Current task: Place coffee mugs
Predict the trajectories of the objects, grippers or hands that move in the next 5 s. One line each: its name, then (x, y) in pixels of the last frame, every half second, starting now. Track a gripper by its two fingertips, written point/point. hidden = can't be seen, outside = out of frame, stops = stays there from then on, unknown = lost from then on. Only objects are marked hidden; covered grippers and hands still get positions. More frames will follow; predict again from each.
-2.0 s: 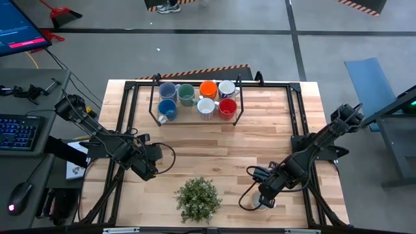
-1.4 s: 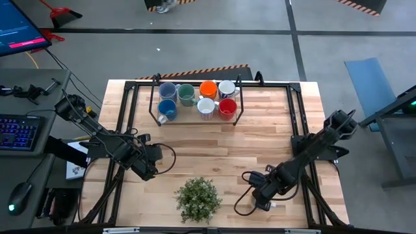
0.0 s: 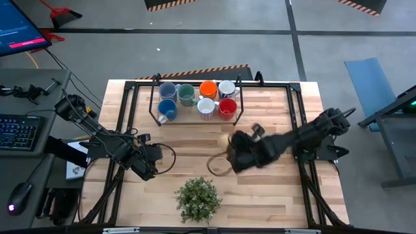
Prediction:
pale yellow mug: (228, 143) (198, 113) (191, 118) (188, 125) (193, 134) (198, 144) (200, 142) (199, 142) stops
robot's left gripper: (157, 154)/(157, 159) (151, 157)/(151, 162) (148, 159)/(149, 164) (150, 158)/(151, 162) (150, 158)/(151, 162) (151, 159)/(152, 164) (151, 159)/(152, 164) (151, 160)/(152, 164) (151, 160)/(152, 164) (151, 160)/(152, 164) (171, 149)/(172, 154)
robot's right gripper: (237, 139)/(237, 139) (206, 111)/(206, 111) (185, 103)/(185, 103) (193, 124)/(193, 124) (197, 137)/(197, 137) (200, 137)/(200, 137) (203, 137)/(203, 137) (201, 138)/(201, 137) (196, 138)/(198, 135) (197, 134)/(199, 130) (218, 140)/(220, 134)

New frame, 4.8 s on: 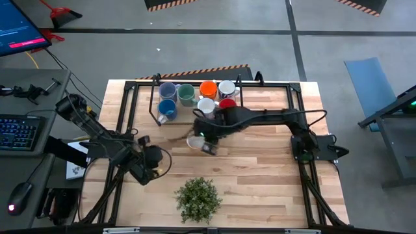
pale yellow mug: (196, 141) (196, 141) (196, 141) (196, 141) (196, 141) (196, 139) (194, 120) (193, 113) (193, 109) stops
robot's left gripper: (159, 155)/(160, 159) (181, 149)/(181, 154) (191, 139)/(190, 144) (196, 145)/(195, 150) (194, 149)/(193, 154) (191, 147)/(191, 147) (185, 128)/(185, 128) (187, 124)/(187, 124) (187, 120)/(187, 120) stops
robot's right gripper: (206, 135)/(208, 130) (246, 137)/(249, 133) (261, 153)/(264, 151) (263, 152)/(266, 150) stops

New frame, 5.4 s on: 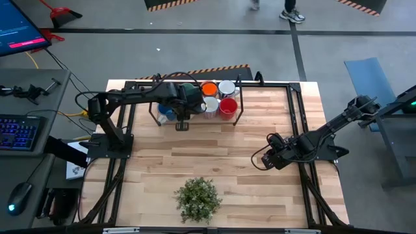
robot's left gripper: (187, 114)/(187, 115) (188, 115)/(188, 116) (188, 117)/(188, 118) (187, 114)/(187, 116) (185, 112)/(185, 117) (184, 118)/(184, 124) (166, 144)/(165, 149) (159, 159)/(158, 164) stops
robot's right gripper: (264, 154)/(268, 152) (264, 155)/(267, 152) (264, 155)/(267, 152) (264, 155)/(267, 152) (264, 155)/(267, 152) (257, 154)/(260, 151) (257, 159)/(259, 156) (256, 159)/(259, 155) (247, 167)/(246, 162) (264, 162)/(260, 158) (264, 151)/(262, 146)

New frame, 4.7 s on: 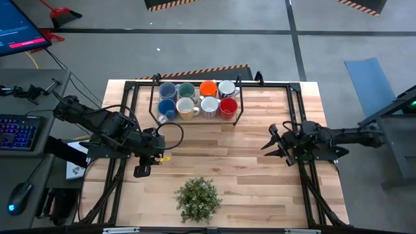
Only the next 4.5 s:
robot's left gripper: (159, 158)/(158, 164) (159, 158)/(159, 164) (159, 158)/(159, 164) (181, 145)/(181, 151) (159, 137)/(156, 142) (158, 141)/(155, 146) (161, 145)/(159, 150) stops

